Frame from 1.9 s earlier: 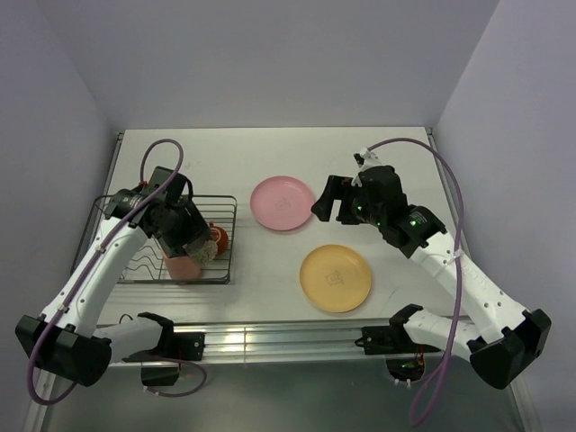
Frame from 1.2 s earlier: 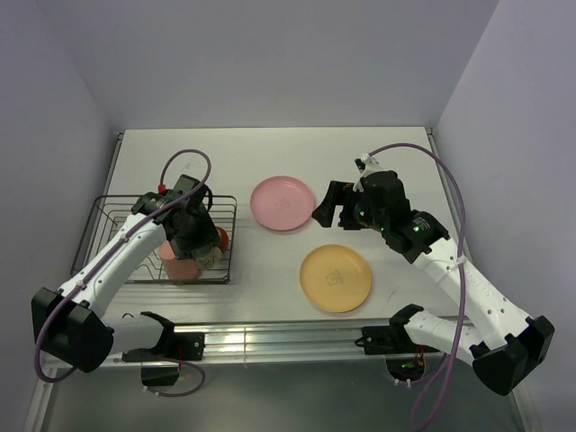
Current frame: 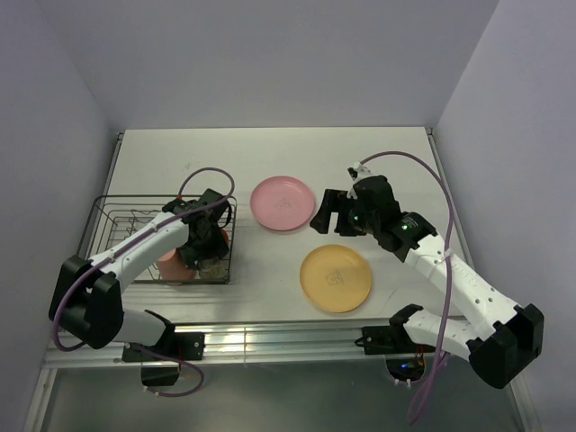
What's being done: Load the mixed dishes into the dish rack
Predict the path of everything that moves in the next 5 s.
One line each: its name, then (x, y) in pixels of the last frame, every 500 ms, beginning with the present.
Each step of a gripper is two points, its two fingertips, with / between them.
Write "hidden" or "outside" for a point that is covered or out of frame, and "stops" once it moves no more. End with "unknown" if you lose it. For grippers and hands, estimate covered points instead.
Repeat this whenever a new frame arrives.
pink plate: (283, 203) (283, 203) (283, 203) (282, 203) (280, 203) (278, 202) (271, 203) (264, 204) (275, 202) (279, 203) (271, 202)
robot's left gripper: (198, 266)/(219, 258) (195, 269)/(222, 258) (199, 260)/(227, 247) (207, 228)/(235, 211) (232, 214)/(252, 188) (237, 224)/(252, 196) (270, 198)/(271, 168) (276, 183)/(272, 152) (269, 197)/(268, 163) (272, 198)/(272, 165) (266, 191)/(266, 185)
robot's right gripper: (312, 223)/(337, 224) (300, 221)/(325, 225) (297, 211)/(321, 217) (297, 211)/(317, 216) (303, 197)/(313, 200) (307, 200)/(307, 200) (294, 169)/(294, 169) (301, 186)/(301, 186) (317, 183)/(317, 183) (310, 193)/(310, 193) (298, 207)/(300, 206)

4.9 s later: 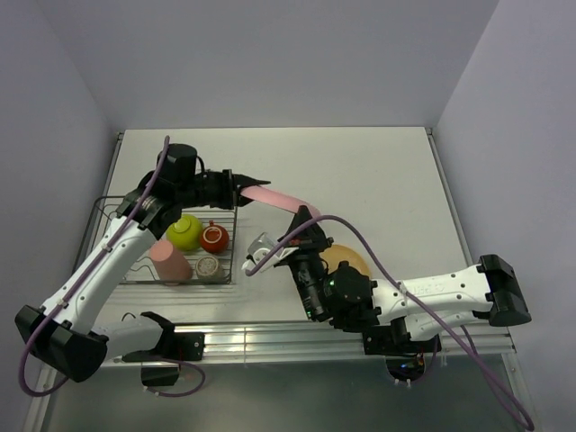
pink plate: (281, 202) (191, 209) (140, 224) (143, 225) (146, 225) (142, 224) (134, 220) (133, 222) (135, 223) (134, 227) (136, 236)
robot's left gripper: (268, 189)/(268, 183) (176, 187)/(175, 181) (128, 210)/(129, 204) (131, 214)/(132, 208) (134, 214)/(135, 208) (132, 213)/(133, 207) (123, 208)/(124, 202) (121, 209)/(123, 203) (124, 212)/(124, 207) (121, 220)/(122, 214) (125, 226)/(125, 221)
robot's right gripper: (300, 206)/(300, 206) (306, 190)/(350, 176) (329, 195)/(374, 186) (334, 131)/(376, 126) (448, 130)/(467, 166) (456, 155)/(447, 175) (293, 213)/(325, 201) (296, 226)/(324, 213) (302, 222)/(330, 208) (306, 221)/(335, 207) (309, 222)/(338, 209)

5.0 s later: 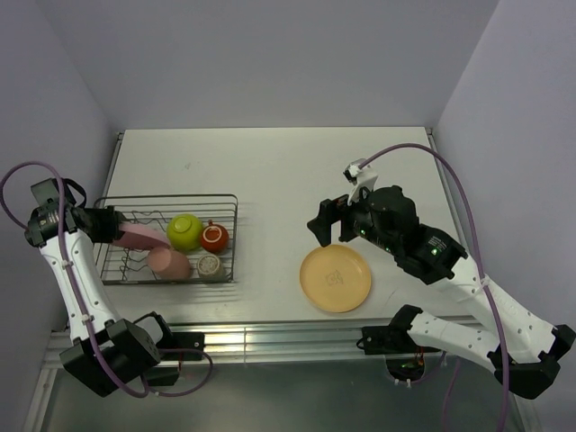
yellow plate: (336, 278) (336, 278) (336, 278) (336, 278) (326, 244) (298, 215) (283, 217) (274, 210) (275, 206) (274, 213) (261, 207)
robot's left gripper: (125, 227)/(125, 222) (127, 249)/(129, 219) (125, 240)/(128, 204) (138, 208)/(140, 170) (212, 202)/(229, 171) (245, 202)/(256, 166) (257, 203)/(264, 164) (262, 193)/(262, 189) (268, 196)/(268, 190) (264, 197)/(265, 189) (250, 201)/(253, 175)
robot's right gripper: (309, 222)/(338, 209) (314, 231)/(344, 231) (347, 258)/(375, 270) (352, 296)/(373, 309) (351, 262)/(351, 262) (329, 205)/(329, 205) (319, 213)/(319, 213) (301, 209)/(301, 209) (278, 218)/(308, 192) (288, 204)/(289, 203) (285, 193)/(287, 190)

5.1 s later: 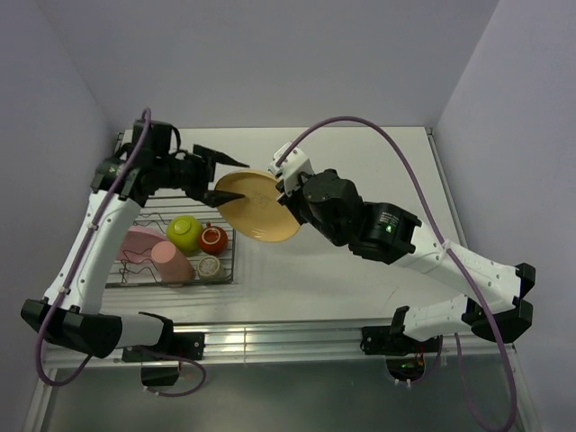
yellow plate: (258, 205) (248, 208) (240, 211) (241, 206) (201, 185) (169, 206) (160, 245) (150, 249) (150, 224) (157, 187) (122, 185)
robot's left gripper: (243, 194)/(247, 167) (218, 197)/(227, 169) (220, 211)/(227, 183) (226, 190)/(226, 184) (193, 164)/(193, 159) (154, 198)/(155, 192) (146, 244)/(144, 239) (135, 243)/(133, 238) (132, 225)/(130, 220) (142, 176)/(141, 170) (113, 170)/(113, 164)
robot's right gripper: (286, 190)/(288, 188) (274, 190)/(276, 188) (262, 193)/(264, 191) (250, 203)/(255, 197) (261, 188)/(298, 164) (306, 186)/(343, 173) (311, 201)/(345, 187) (312, 210)/(345, 194) (313, 216)/(346, 199) stops

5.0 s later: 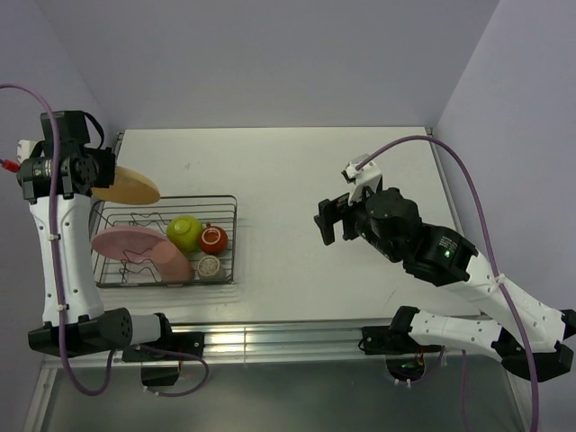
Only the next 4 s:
yellow plate: (121, 185) (140, 208) (139, 208) (140, 218) (140, 225) stops
robot's left gripper: (113, 170)/(113, 165) (138, 195)/(138, 190) (134, 194)/(135, 189) (133, 205)/(133, 200) (134, 220)/(134, 211) (131, 234)/(130, 205) (119, 219)/(119, 187) (110, 208)/(107, 170) (182, 170)/(194, 135)
robot's right gripper: (315, 216)/(348, 199) (316, 220)/(348, 203) (317, 220)/(350, 203) (317, 219)/(350, 203) (317, 219)/(350, 203) (317, 219)/(350, 203) (316, 219)/(349, 203) (313, 218)/(346, 202) (299, 213)/(330, 205)

